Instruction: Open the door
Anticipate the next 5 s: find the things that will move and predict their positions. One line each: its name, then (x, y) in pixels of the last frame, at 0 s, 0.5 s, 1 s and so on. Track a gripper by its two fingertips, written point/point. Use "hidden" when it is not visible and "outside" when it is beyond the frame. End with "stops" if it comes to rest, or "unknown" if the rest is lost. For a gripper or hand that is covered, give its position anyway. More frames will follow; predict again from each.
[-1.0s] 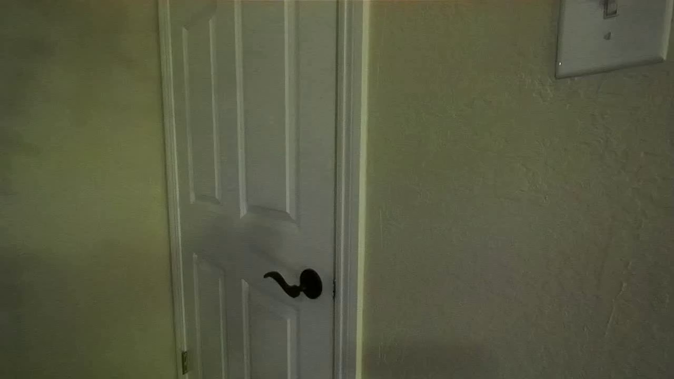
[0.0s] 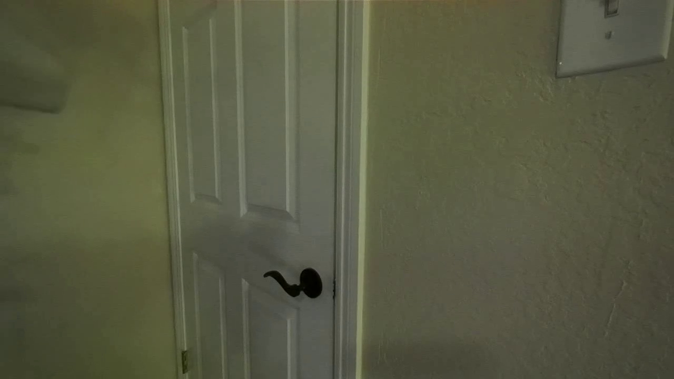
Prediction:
gripper: outside outside/(117, 324) (133, 366)/(166, 306) (133, 364)/(166, 305) (169, 346)/(199, 299) (216, 311)/(237, 276) (253, 288)/(262, 267) (263, 287)/(275, 257) (272, 288)/(278, 273) (272, 291)/(277, 280) (275, 311)/(278, 302)

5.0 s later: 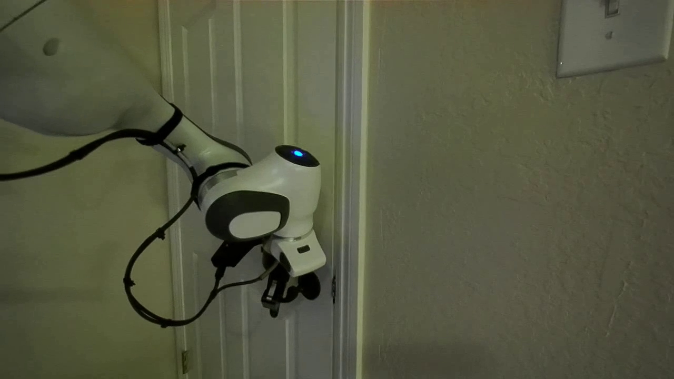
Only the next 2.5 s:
white panel door with dark lever handle: (256, 189) (252, 189) (241, 189) (224, 189) (210, 189) (203, 189)
gripper: (275, 311)/(278, 302) (263, 322)/(267, 314) (233, 330)/(239, 321) (175, 342)/(176, 340) outside/(90, 354) outside

